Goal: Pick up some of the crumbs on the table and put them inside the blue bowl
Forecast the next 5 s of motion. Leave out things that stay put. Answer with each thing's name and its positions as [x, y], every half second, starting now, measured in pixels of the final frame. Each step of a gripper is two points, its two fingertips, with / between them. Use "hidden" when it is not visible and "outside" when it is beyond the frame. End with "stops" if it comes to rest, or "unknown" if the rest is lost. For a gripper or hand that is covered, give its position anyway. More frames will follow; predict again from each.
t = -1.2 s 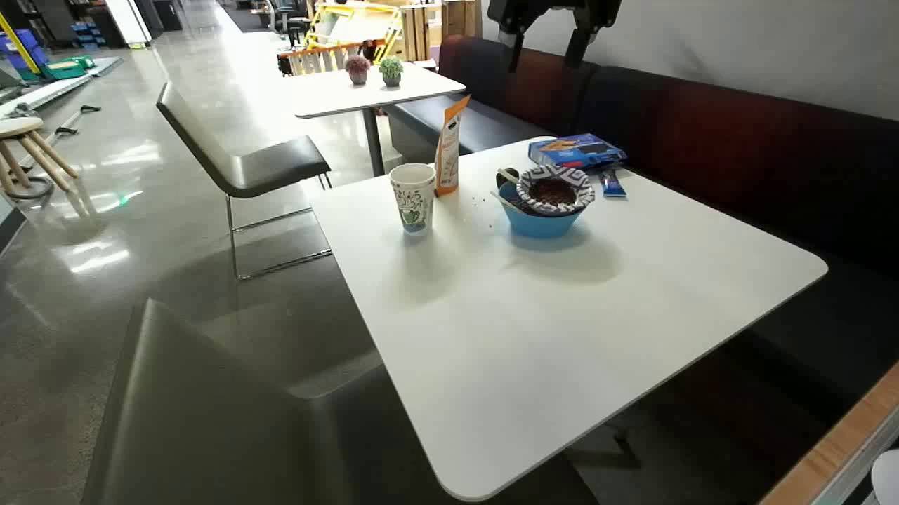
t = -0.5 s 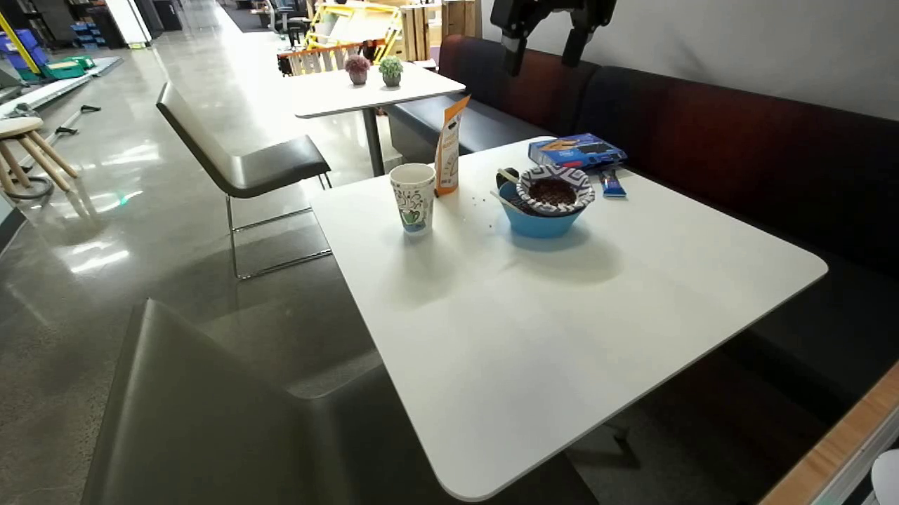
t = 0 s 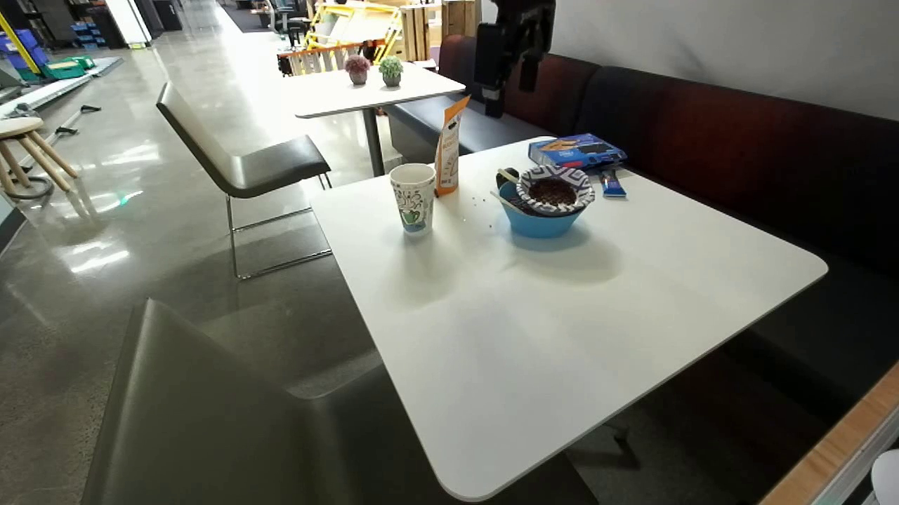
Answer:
gripper: [526, 91]/[496, 116] [491, 130]/[482, 158] [488, 164]/[488, 191] [484, 177]/[485, 204] [482, 177]/[484, 205] [480, 192]/[482, 219] [490, 203]/[497, 227] [483, 212]/[493, 233] [488, 213]/[498, 229] [487, 213]/[495, 225] [489, 216]/[493, 222]

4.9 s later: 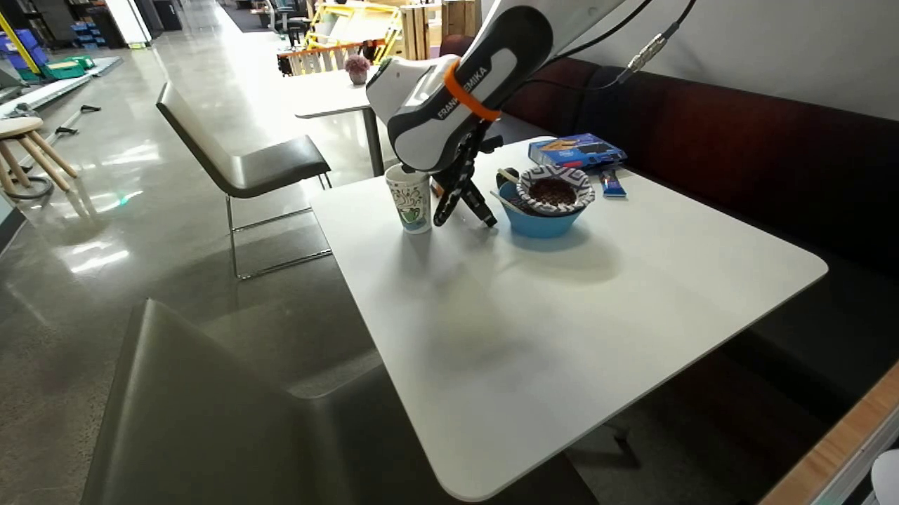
gripper: [489, 216]/[493, 222] [490, 218]/[491, 220] [491, 220]/[491, 221] [491, 207]/[491, 208] [468, 177]/[469, 177] [450, 154]/[450, 154] [434, 150]/[434, 151] [487, 171]/[487, 171] [515, 172]/[515, 172] [515, 181]/[514, 182] [511, 167]/[510, 186]

